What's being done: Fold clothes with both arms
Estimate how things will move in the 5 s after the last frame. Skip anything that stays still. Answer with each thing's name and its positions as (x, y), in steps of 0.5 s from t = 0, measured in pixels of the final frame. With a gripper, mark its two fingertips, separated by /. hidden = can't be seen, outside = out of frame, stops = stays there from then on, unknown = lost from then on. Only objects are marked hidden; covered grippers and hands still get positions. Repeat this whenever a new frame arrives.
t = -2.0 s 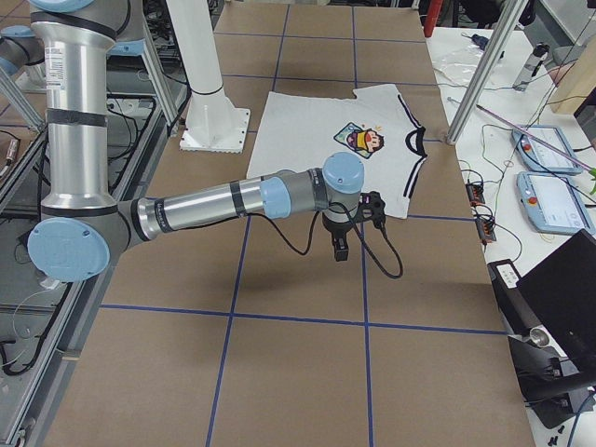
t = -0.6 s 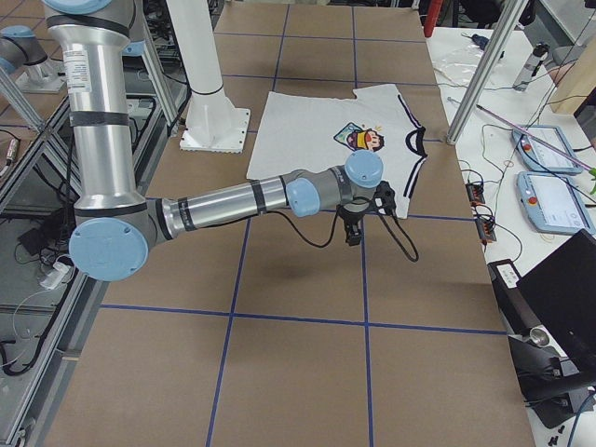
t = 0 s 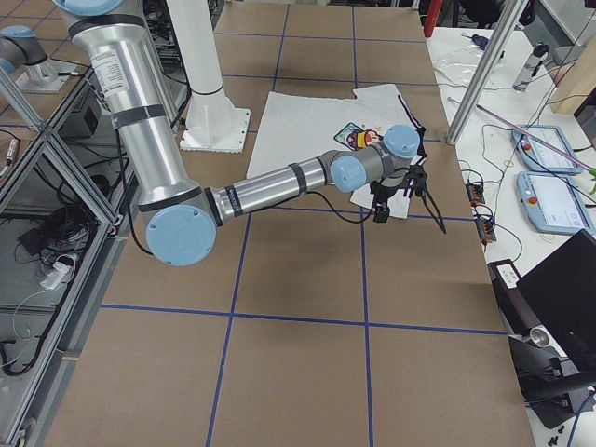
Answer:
robot's right gripper: (373, 194)/(376, 220) (398, 187)/(397, 208) (418, 182)/(413, 200) (420, 187)/(414, 203) (412, 201)/(406, 216) (408, 208)/(402, 224) (407, 213)/(403, 222) (406, 211)/(406, 211) (397, 181)/(396, 181) (397, 165)/(397, 165) (409, 165)/(409, 165)

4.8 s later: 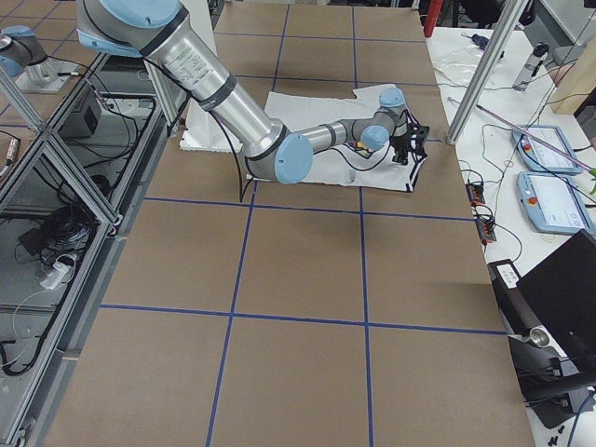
robot's left gripper: outside outside outside (354, 24)/(352, 26) (369, 58)/(372, 63) (374, 70)/(378, 75) (381, 77)/(384, 82) (387, 83)/(389, 87) (387, 84)/(390, 87) (389, 86)/(389, 86) (388, 93)/(388, 93)
robot's right gripper: (405, 164)/(405, 164) (406, 159)/(406, 160) (389, 134)/(384, 148) (368, 119)/(361, 139) (360, 123)/(352, 143) (359, 124)/(352, 144) stops

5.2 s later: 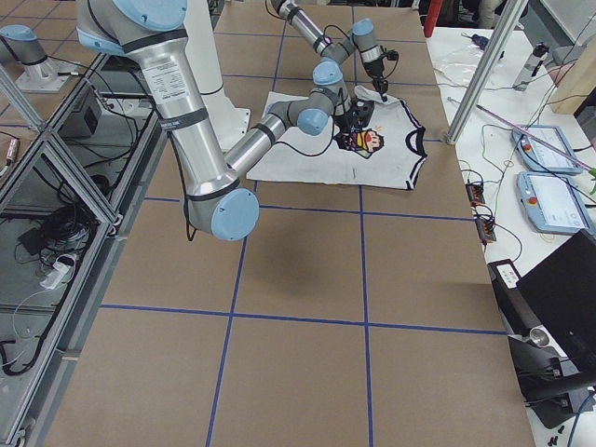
robot's left gripper: (384, 103)/(385, 103) (387, 113)/(387, 113) (394, 115)/(394, 115) (393, 115)/(397, 116) (376, 102)/(381, 102) (351, 81)/(356, 80) (346, 75)/(350, 74) stops
robot's right gripper: (357, 130)/(350, 150) (357, 132)/(349, 152) (357, 134)/(350, 154) (358, 132)/(351, 152) (349, 134)/(340, 154) (309, 134)/(297, 152) (278, 143)/(264, 160) (270, 149)/(254, 164) (268, 153)/(253, 166) (266, 160)/(251, 172) (260, 165)/(246, 177)

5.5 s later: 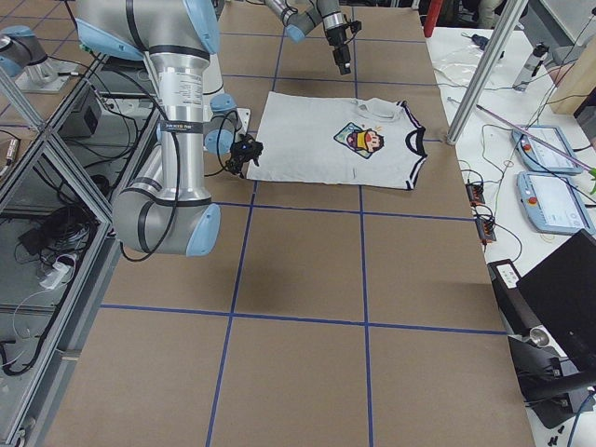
robot's left gripper: (343, 75)/(348, 74) (343, 75)/(348, 74) (344, 75)/(348, 74) (338, 74)/(343, 72) (300, 77)/(306, 76) (270, 84)/(277, 86) (264, 87)/(271, 90) (264, 88)/(271, 92) stops
robot's right gripper: (255, 167)/(242, 178) (254, 170)/(242, 180) (248, 174)/(248, 175) (249, 170)/(249, 170) (252, 165)/(251, 165) stops

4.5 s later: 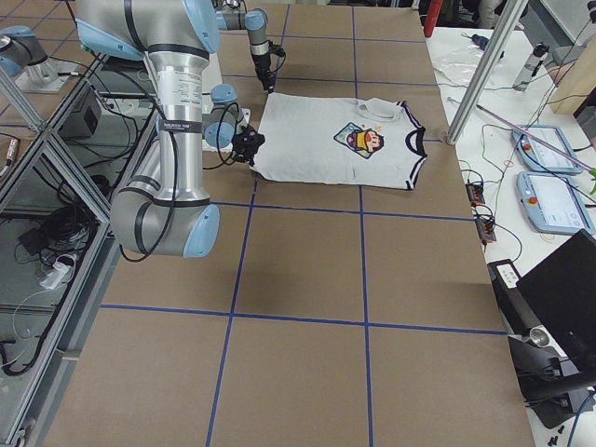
white printed T-shirt: (335, 142) (335, 142) (335, 141) (335, 140) (335, 139) (327, 137) (332, 138) (343, 142) (349, 142) (355, 143) (362, 144)
robot's left gripper: (266, 90)/(271, 93) (267, 91)/(270, 93) (268, 93)/(270, 94) (269, 94)/(269, 94) (268, 88)/(268, 88) (262, 78)/(262, 78) (267, 61)/(268, 61) (298, 67)/(298, 67) (351, 78)/(351, 78) (373, 77)/(373, 77) (379, 87)/(379, 87)
robot's right gripper: (252, 165)/(252, 165) (252, 165)/(252, 165) (253, 164)/(252, 165) (253, 164)/(252, 165) (249, 162)/(249, 162) (236, 148)/(236, 148) (254, 135)/(253, 135) (297, 133)/(297, 133) (340, 152)/(340, 152) (371, 163)/(370, 163) (380, 172)/(379, 172)

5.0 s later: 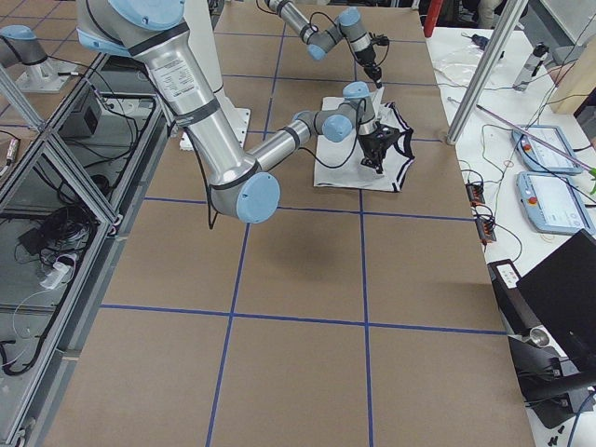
white printed T-shirt: (362, 144) (362, 145) (362, 145) (362, 145) (362, 145) (362, 145) (362, 145) (361, 146) (357, 148) (352, 149) (311, 155)
robot's right gripper: (380, 173)/(380, 173) (384, 178)/(383, 179) (387, 177)/(387, 177) (399, 173)/(394, 179) (367, 165)/(359, 175) (333, 169)/(323, 179) (328, 175)/(318, 185) (324, 176)/(314, 186) (320, 180)/(317, 182) (309, 177)/(308, 177) (249, 151)/(249, 152)

